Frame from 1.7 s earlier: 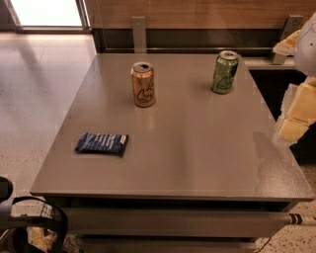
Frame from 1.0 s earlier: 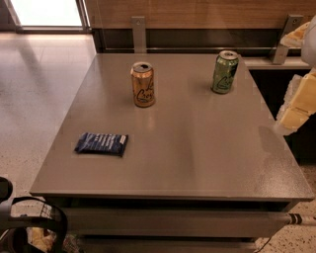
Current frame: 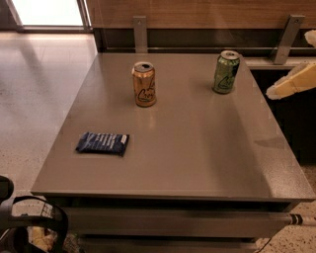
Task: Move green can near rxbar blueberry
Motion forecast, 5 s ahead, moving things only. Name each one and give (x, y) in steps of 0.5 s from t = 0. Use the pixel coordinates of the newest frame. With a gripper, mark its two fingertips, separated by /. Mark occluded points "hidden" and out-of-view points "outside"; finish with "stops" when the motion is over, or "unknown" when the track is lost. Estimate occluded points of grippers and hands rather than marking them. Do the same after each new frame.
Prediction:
robot gripper: (269, 94)/(306, 36) (262, 87)/(297, 37) (254, 79)/(289, 38) (246, 75)/(279, 40) (234, 76)/(266, 43) (223, 77)/(254, 46) (216, 77)/(243, 50) (213, 75)/(233, 56) (213, 71)/(226, 59) (212, 70)/(224, 58) (211, 70)/(223, 57)

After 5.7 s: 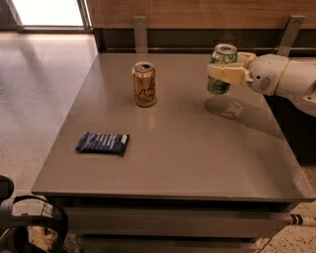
green soda can: (222, 69) (204, 82) (184, 94) (164, 105) (157, 109) (153, 113) (140, 121) (135, 126) (137, 133) stops
robot gripper: (209, 69)/(222, 55) (190, 83)/(205, 66) (169, 96)/(185, 77) (149, 110)/(164, 86) (142, 115)/(157, 90) (139, 119)/(153, 95) (125, 127)/(140, 103) (120, 132)/(134, 108) (121, 138)/(136, 115) (120, 138)/(135, 115) (119, 138)/(134, 115)

